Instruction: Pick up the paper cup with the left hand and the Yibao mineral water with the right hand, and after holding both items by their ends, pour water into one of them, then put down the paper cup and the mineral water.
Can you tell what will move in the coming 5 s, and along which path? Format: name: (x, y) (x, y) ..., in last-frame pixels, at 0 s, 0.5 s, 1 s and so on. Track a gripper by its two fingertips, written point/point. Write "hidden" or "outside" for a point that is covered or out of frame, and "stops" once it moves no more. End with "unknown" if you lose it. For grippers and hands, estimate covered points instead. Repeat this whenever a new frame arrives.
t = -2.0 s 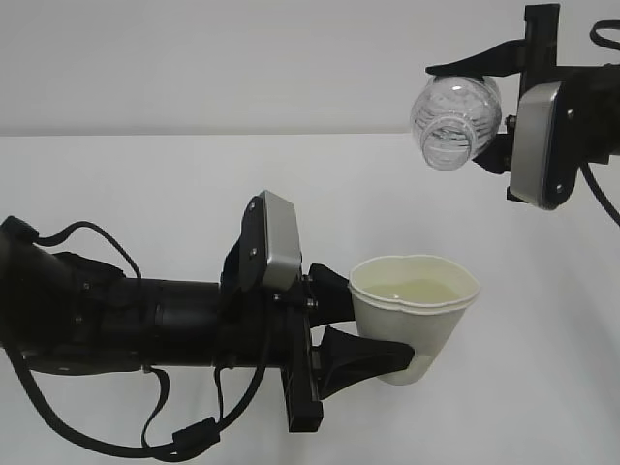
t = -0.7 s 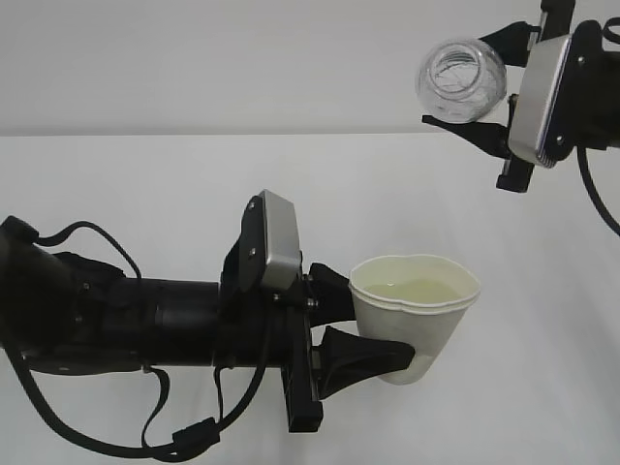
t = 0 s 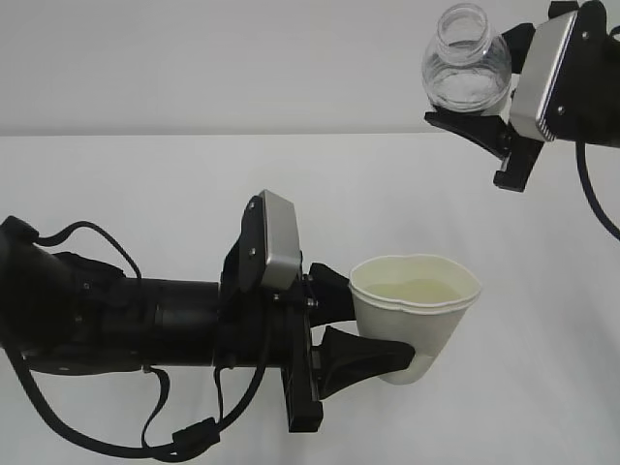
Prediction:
white paper cup: (412, 315) (412, 315) (412, 315) (411, 316) (411, 316) (411, 302) (405, 281) (395, 259) (383, 238) (363, 214) (330, 193)
clear water bottle with green label: (467, 65) (472, 55) (476, 53) (479, 52) (483, 52) (486, 53) (489, 55) (492, 57) stops
robot's left gripper: (397, 316)/(410, 356) (397, 316)/(410, 356) (397, 316)/(410, 356) (396, 317)/(409, 356) (395, 318)/(408, 357) (396, 304)/(410, 342) (391, 284)/(408, 320) (383, 264)/(402, 298) (373, 243)/(393, 273) (356, 220)/(379, 245) (320, 198)/(342, 219)
robot's right gripper: (432, 115)/(449, 64) (432, 109)/(452, 60) (436, 111)/(459, 66) (436, 109)/(460, 67) (437, 105)/(462, 67) (441, 103)/(469, 68) (442, 103)/(471, 70) (447, 107)/(476, 77) stops

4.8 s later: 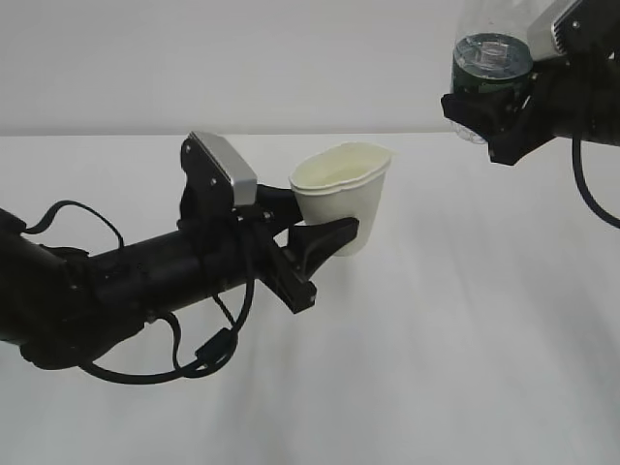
white paper cup: (341, 198) (308, 182) (275, 166) (253, 158) (234, 151) (203, 143) (180, 137) (157, 132) (131, 127) (112, 126) (113, 138)
robot's left gripper: (333, 206)/(356, 228) (297, 187)/(320, 206) (269, 175)/(292, 192) (254, 169)/(276, 184) (234, 162)/(257, 176) (202, 153)/(225, 165) (180, 147)/(204, 158) (156, 143)/(181, 152) (132, 138)/(158, 146) (113, 136)/(139, 143) (114, 149)/(138, 155)

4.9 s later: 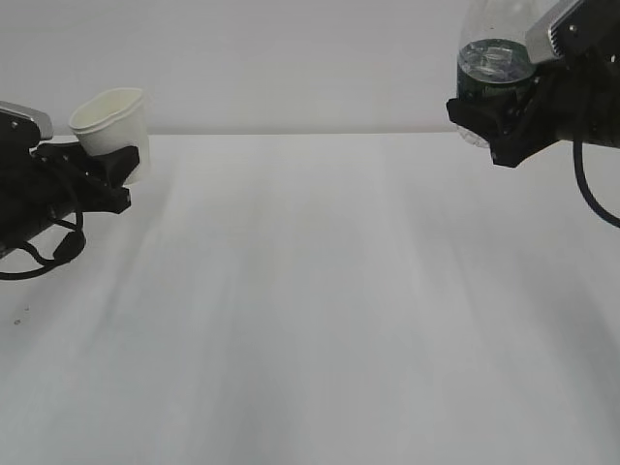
white paper cup: (113, 136) (112, 151) (112, 168) (114, 181) (116, 192) (113, 190) (113, 190) (114, 196) (116, 201) (117, 205) (120, 207)
robot's left gripper: (116, 146)/(139, 153) (115, 162)/(138, 168) (114, 178)/(137, 183) (117, 197)/(138, 202) (117, 199)/(138, 205) (114, 198)/(134, 203) (114, 198)/(134, 203) (115, 206)/(136, 210) (117, 213)/(137, 218) (115, 212)/(139, 218) (111, 211)/(144, 219)

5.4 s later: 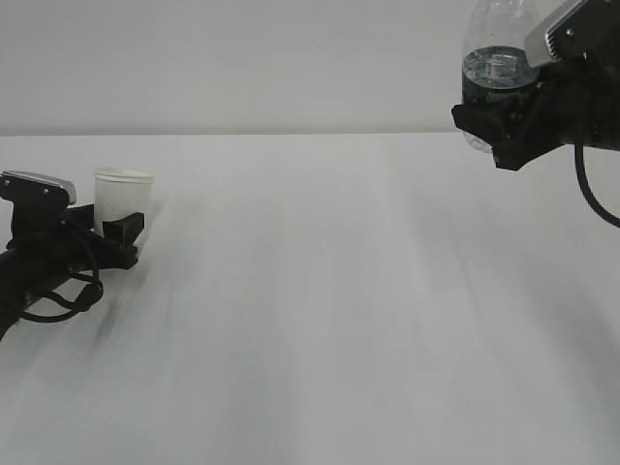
white paper cup: (122, 208) (122, 208) (122, 208) (122, 208) (122, 210) (120, 214) (115, 215) (110, 217) stops
robot's left gripper: (111, 212)/(144, 220) (112, 215)/(144, 222) (112, 215)/(144, 222) (112, 215)/(143, 222) (112, 215)/(143, 222) (110, 222)/(141, 229) (109, 225)/(139, 232) (104, 224)/(141, 232) (93, 243)/(132, 250) (86, 228)/(126, 234) (74, 230)/(114, 237)

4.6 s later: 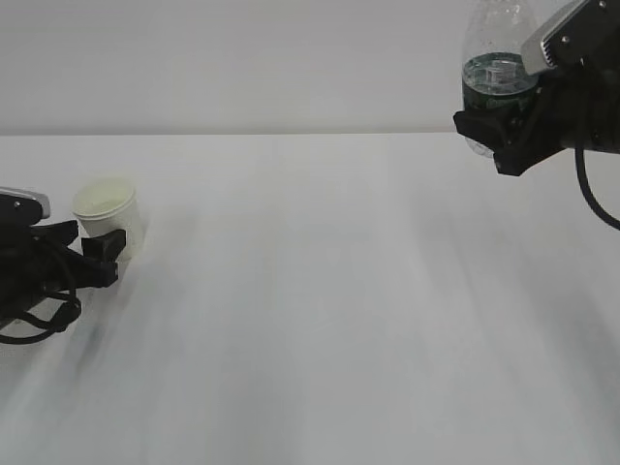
clear water bottle with green label: (500, 75) (500, 74) (503, 70) (508, 67) (514, 68) (520, 72) (519, 84) (513, 98) (516, 110) (523, 120) (530, 130)
robot's left gripper: (85, 229)/(125, 236) (70, 227)/(111, 234) (56, 197)/(99, 205) (48, 174)/(93, 183) (41, 157)/(87, 166) (30, 134)/(76, 143) (30, 134)/(76, 143) (34, 134)/(80, 145) stops
robot's right gripper: (461, 124)/(490, 95) (461, 124)/(490, 95) (461, 120)/(491, 94) (462, 113)/(494, 93) (464, 109)/(498, 93) (473, 116)/(507, 99) (482, 123)/(517, 107) (473, 146)/(506, 133) (468, 152)/(501, 140) (490, 157)/(524, 147) (483, 168)/(517, 159)

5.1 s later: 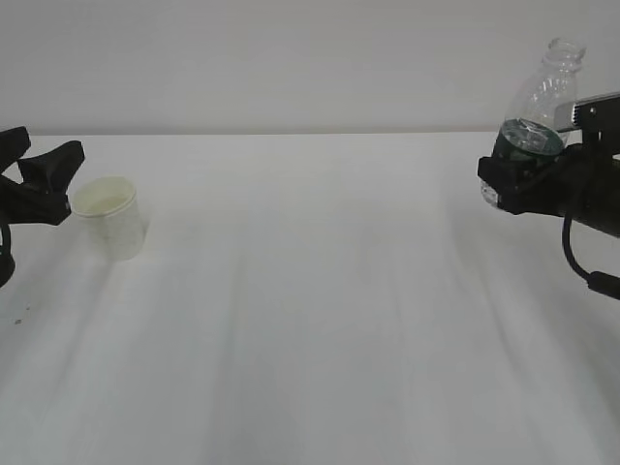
clear water bottle with green label: (532, 132) (536, 138) (537, 148) (545, 159) (551, 171) (546, 182) (540, 191) (534, 200) stops
robot's right gripper: (485, 169)/(519, 160) (490, 175)/(524, 166) (492, 181)/(527, 172) (504, 190)/(541, 183) (512, 199)/(549, 191) (508, 205)/(544, 198) (502, 218)/(537, 212) (497, 224)/(532, 218) (496, 229)/(530, 223) stops

